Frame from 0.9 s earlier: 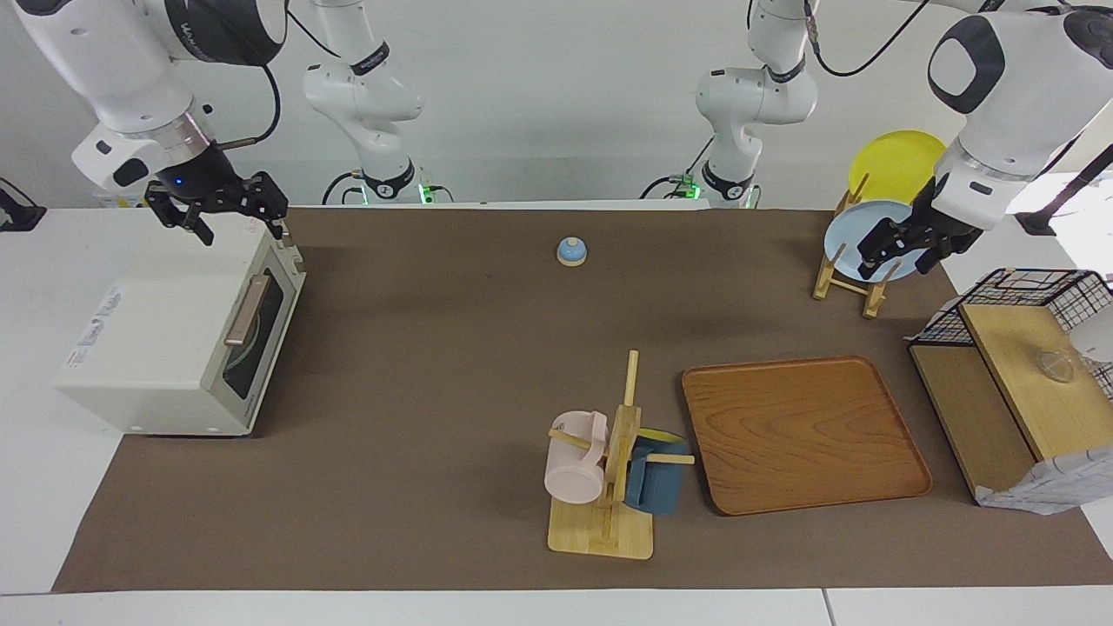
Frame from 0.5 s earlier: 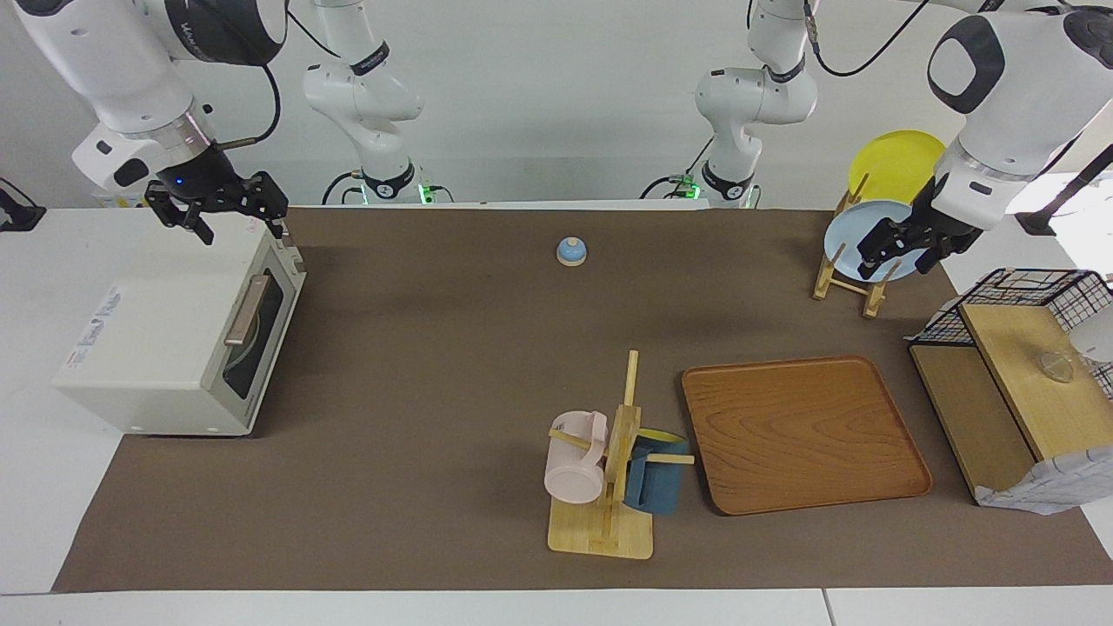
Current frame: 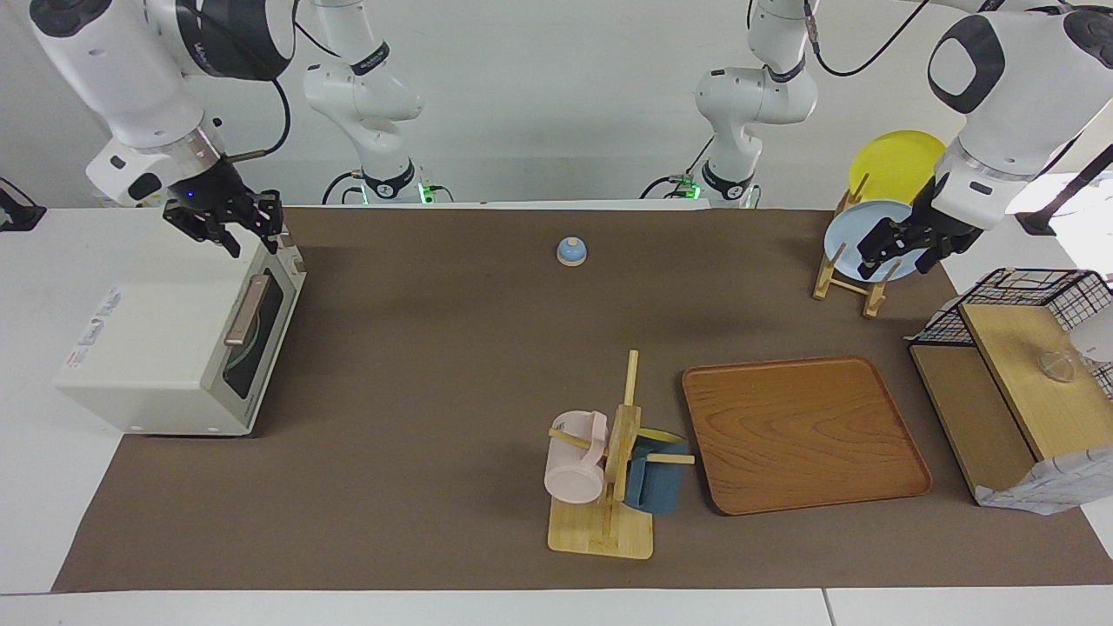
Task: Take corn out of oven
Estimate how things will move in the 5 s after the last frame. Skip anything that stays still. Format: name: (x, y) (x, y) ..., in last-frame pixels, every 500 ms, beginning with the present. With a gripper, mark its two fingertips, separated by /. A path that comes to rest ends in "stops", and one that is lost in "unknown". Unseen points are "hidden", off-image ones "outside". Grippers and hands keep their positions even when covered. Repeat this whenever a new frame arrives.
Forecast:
oven door with glass window: (259, 330) (259, 330) (262, 334) (301, 353) (315, 360) stops
pale green plate: hidden hidden hidden (250, 343) (255, 344) (261, 346) (287, 351) (419, 333) (562, 327) (572, 330) (572, 330)
yellow corn cob: hidden hidden hidden (252, 337) (252, 339) (251, 342) (279, 348) (407, 328) (553, 322) (569, 327) (569, 327)
robot's left gripper: (868, 274)/(922, 267) (868, 274)/(922, 267) (868, 274)/(922, 267) (868, 274)/(922, 267) (868, 274)/(922, 267) (865, 273)/(920, 267) (860, 273)/(915, 267) (888, 272)/(939, 263) (890, 272)/(941, 262) (889, 272)/(941, 262) (841, 291)/(893, 285)
robot's right gripper: (235, 252)/(272, 249) (250, 297)/(251, 297) (266, 304)/(266, 304) (359, 375)/(360, 375) (327, 363)/(353, 363) (288, 344)/(320, 346) (329, 346)/(335, 346) (471, 313)/(472, 313) (608, 334)/(610, 334) (571, 337)/(601, 342) (395, 356)/(399, 356)

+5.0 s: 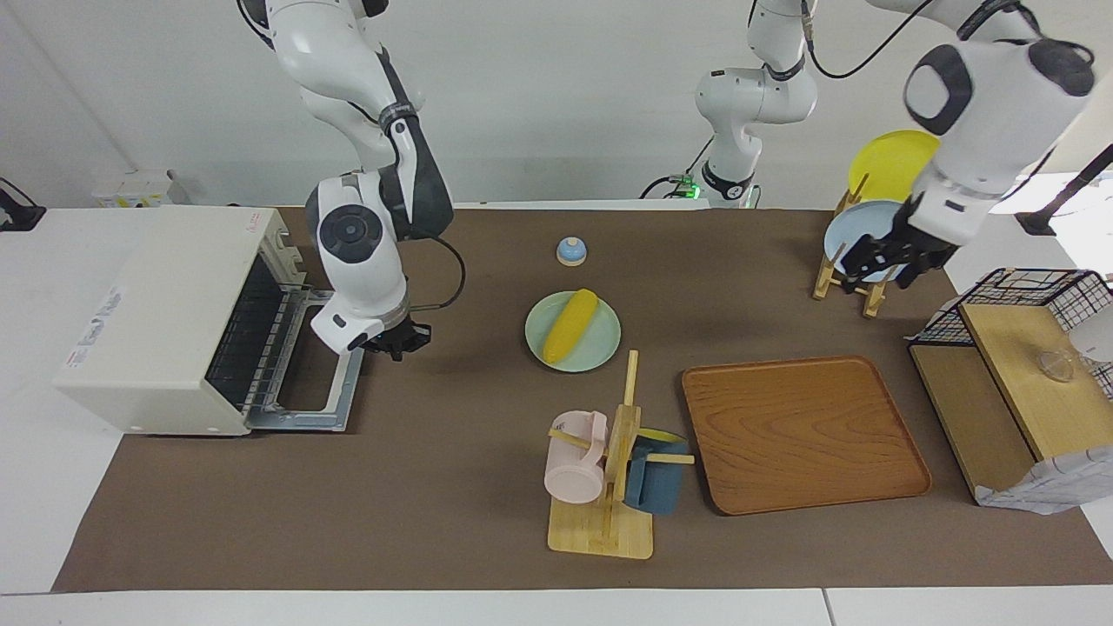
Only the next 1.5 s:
oven door with glass window: (315, 360) (315, 360) (313, 359) (278, 343)
yellow corn cob: (569, 327) (569, 327) (575, 331) (729, 381)
robot's left gripper: (847, 289)/(898, 283) (559, 308)/(604, 308) (564, 328)/(594, 327) (699, 375)/(728, 372)
robot's right gripper: (396, 356)/(401, 356) (372, 358)/(373, 358) (364, 358)/(366, 358) (321, 328)/(324, 328)

